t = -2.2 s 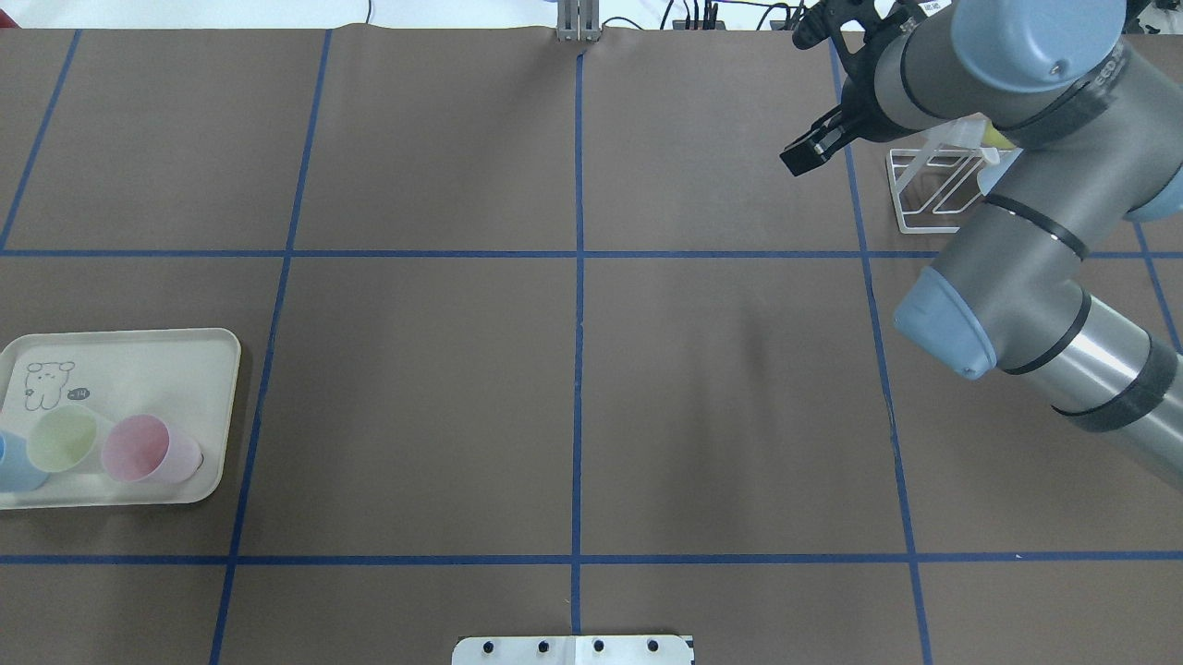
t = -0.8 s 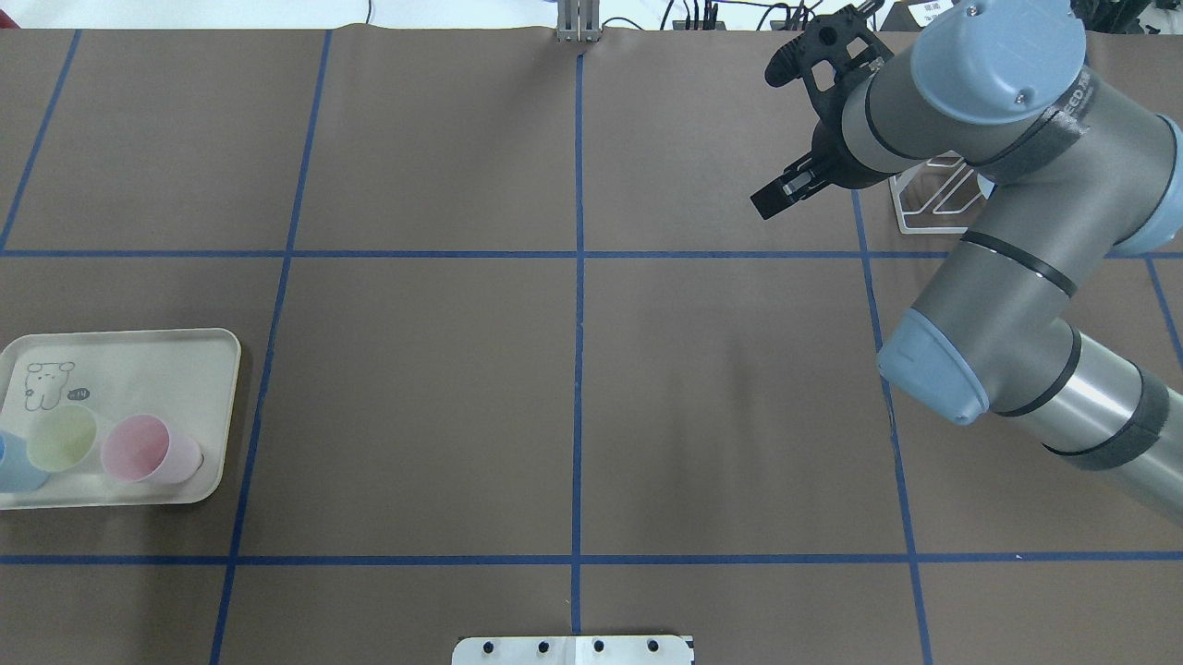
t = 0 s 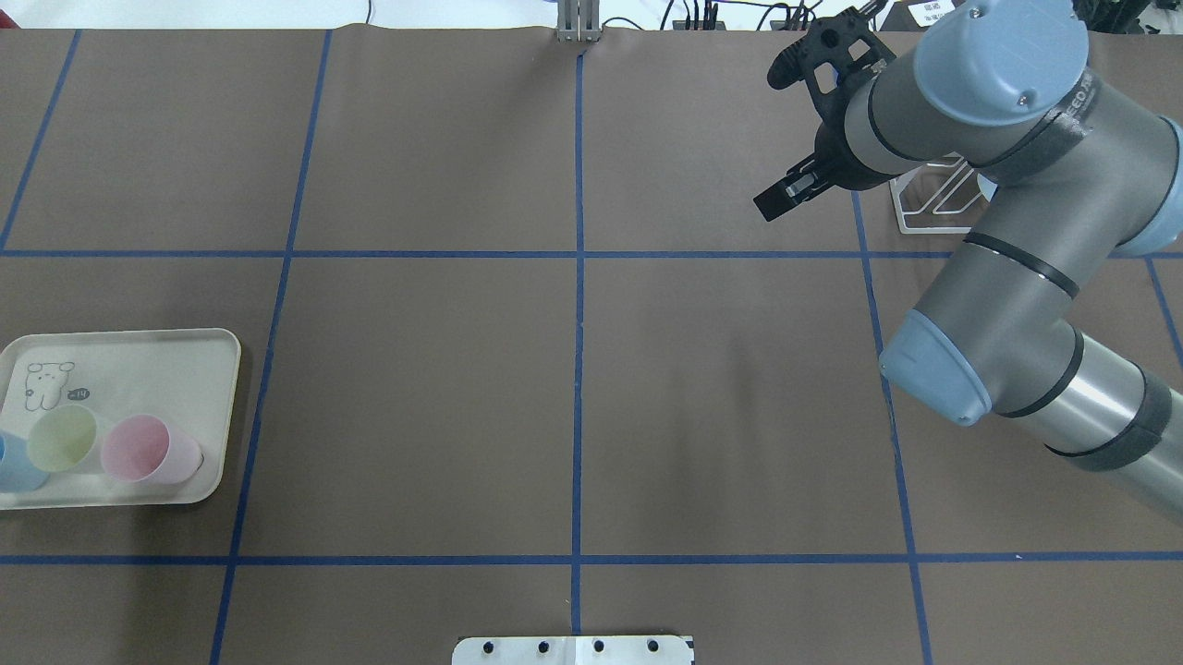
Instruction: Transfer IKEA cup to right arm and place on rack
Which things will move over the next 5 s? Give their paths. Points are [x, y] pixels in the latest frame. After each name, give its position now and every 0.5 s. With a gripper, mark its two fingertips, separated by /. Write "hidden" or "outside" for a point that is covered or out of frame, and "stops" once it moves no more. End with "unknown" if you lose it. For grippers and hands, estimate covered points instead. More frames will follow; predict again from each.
light blue plastic cup: [11, 462] [18, 404] [24, 345] [31, 287] [127, 200] [208, 129] [258, 100] [298, 104] [335, 116] [362, 144] [375, 152]
robot's left gripper: outside outside outside outside [88, 201]/[89, 201] [165, 146]/[166, 145] [212, 121]/[213, 119] [243, 112]/[245, 110] [286, 140]/[288, 138] [313, 162]/[314, 160] [323, 170]/[325, 168]
robot's right gripper: [770, 204]/[835, 160] [770, 204]/[835, 160] [763, 202]/[829, 158] [727, 193]/[791, 146] [657, 160]/[721, 113] [564, 132]/[634, 79] [494, 166]/[558, 101] [444, 215]/[504, 139] [405, 227]/[468, 147] [397, 226]/[460, 145] [382, 230]/[445, 145]

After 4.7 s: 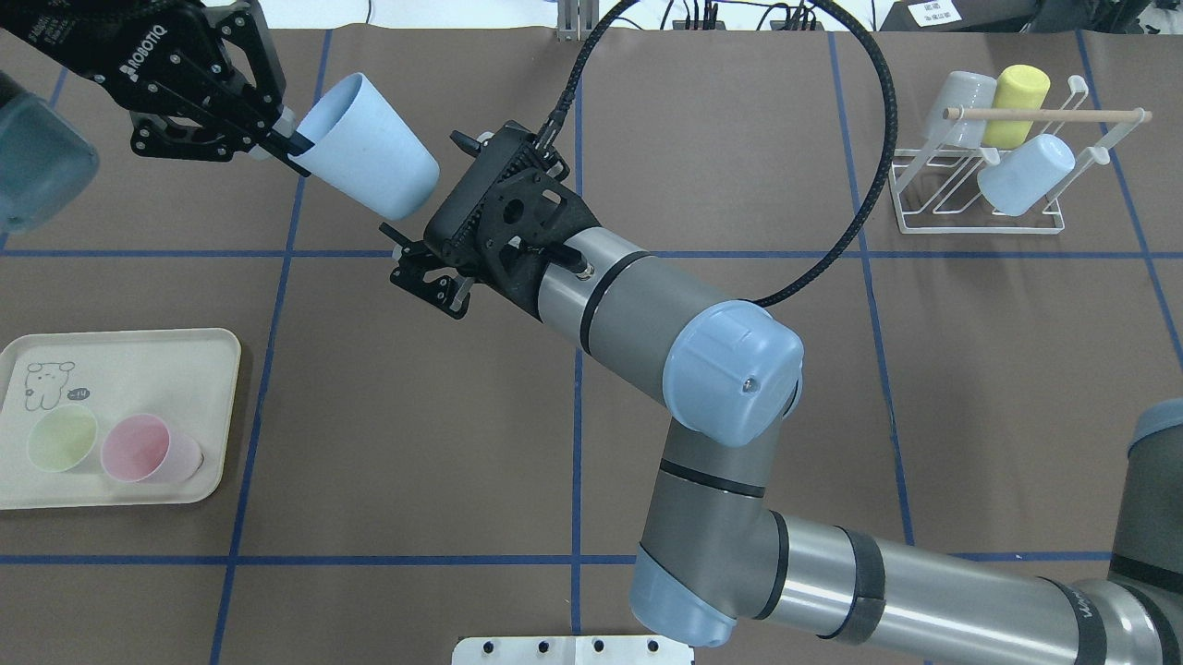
light blue plastic cup: [366, 148] [380, 154] [387, 159] [390, 162] [392, 164] [392, 164] [391, 164] [390, 165] [388, 167] [407, 160] [501, 145]
robot's left gripper: [317, 166]/[319, 165] [330, 172]/[331, 170] [337, 176]/[339, 175] [341, 181]/[343, 179] [343, 183]/[345, 181] [343, 183]/[345, 181] [343, 183]/[345, 182] [343, 183]/[345, 182] [331, 194]/[356, 169] [261, 167]/[330, 90] [220, 117]/[282, 50]
robot's right gripper: [390, 228]/[453, 144] [378, 228]/[442, 143] [375, 223]/[439, 141] [374, 223]/[434, 146] [373, 224]/[433, 147] [372, 227]/[433, 151] [370, 225]/[431, 150] [374, 220]/[427, 152] [378, 219]/[426, 157] [394, 210]/[441, 147] [468, 191]/[511, 128]

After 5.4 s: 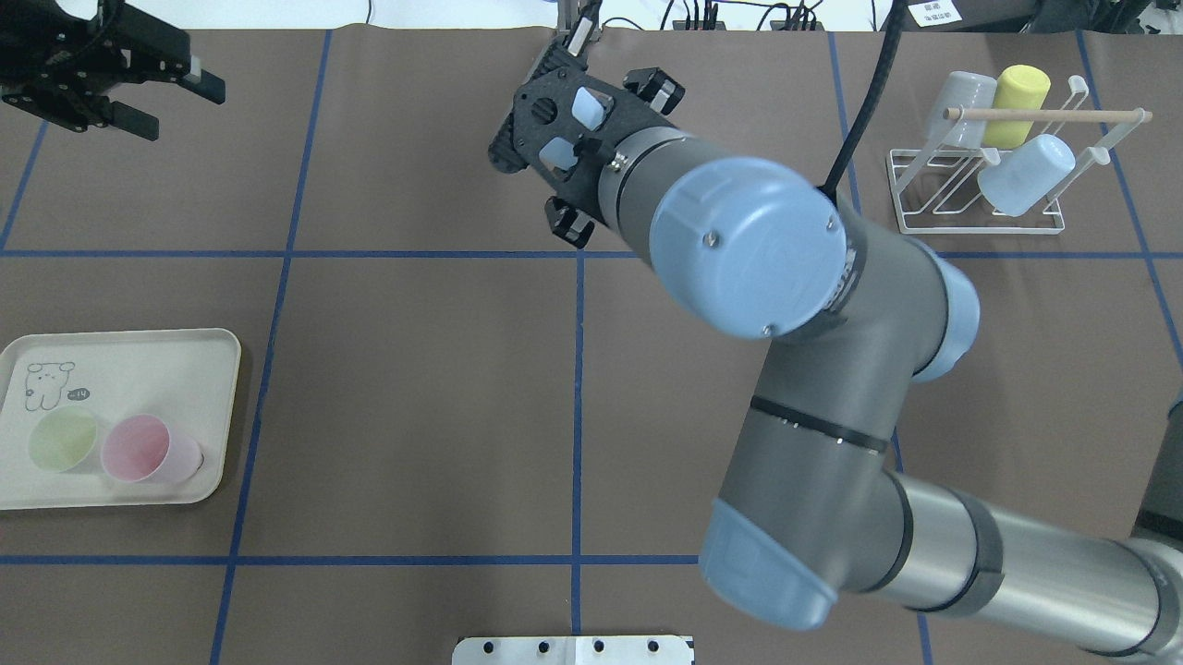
light blue plastic cup: [577, 133] [737, 107] [959, 107] [1109, 99] [1169, 108] [1155, 133] [1130, 147] [1106, 155] [1094, 161] [1086, 165] [1081, 166]
robot's left gripper: [162, 128]/[222, 94] [66, 151]/[131, 156] [5, 152]/[74, 169] outside/[67, 177] outside/[67, 177] outside/[67, 177] stops
robot's right gripper: [563, 172]/[601, 111] [738, 156]/[761, 91] [971, 140]/[973, 74] [1174, 107]/[1143, 53] outside outside outside outside/[1158, 89] outside/[1149, 96] outside/[1141, 98] [1177, 133]/[1131, 101]

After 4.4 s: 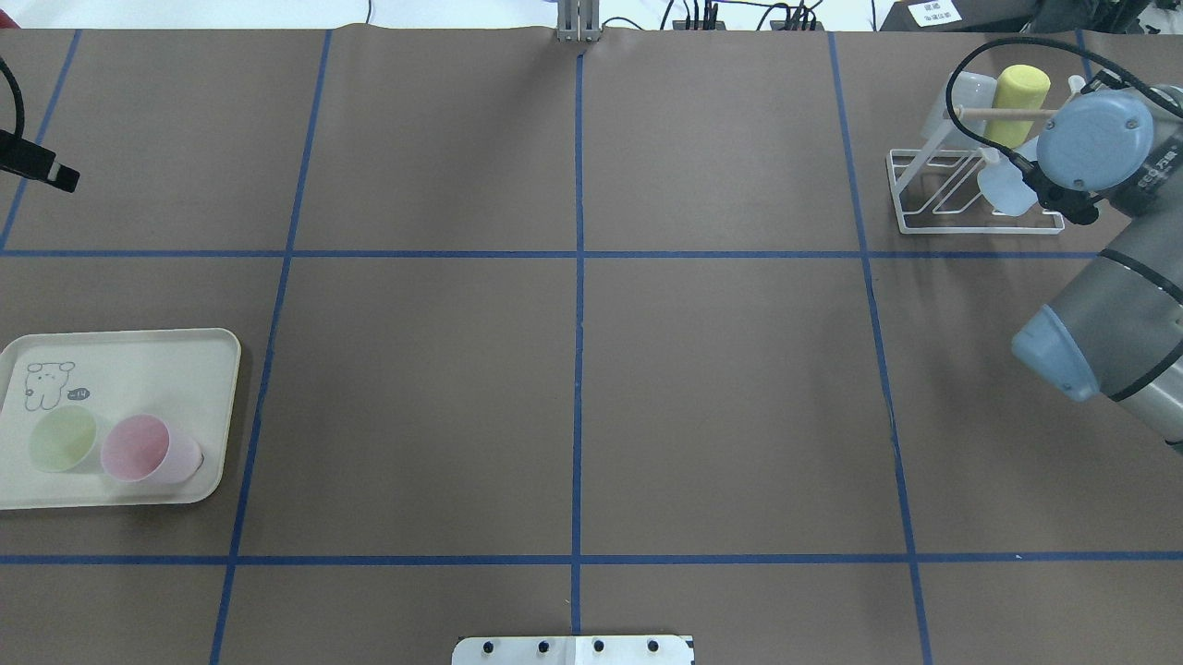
light blue plastic cup: [1087, 164] [1082, 166] [1079, 167] [1078, 168] [1078, 168] [1068, 188] [1051, 222] [1063, 274] [1086, 338] [1100, 393] [1103, 432]
robot's right gripper: outside/[1143, 98] [1178, 133]/[1132, 100] [1175, 135]/[1128, 102] [1175, 139]/[1120, 100] [1175, 139]/[1117, 98] [1177, 134]/[1119, 94] outside/[1123, 83] outside/[1123, 82] outside/[1122, 81] [1180, 114]/[1120, 73] [1171, 116]/[1113, 70]

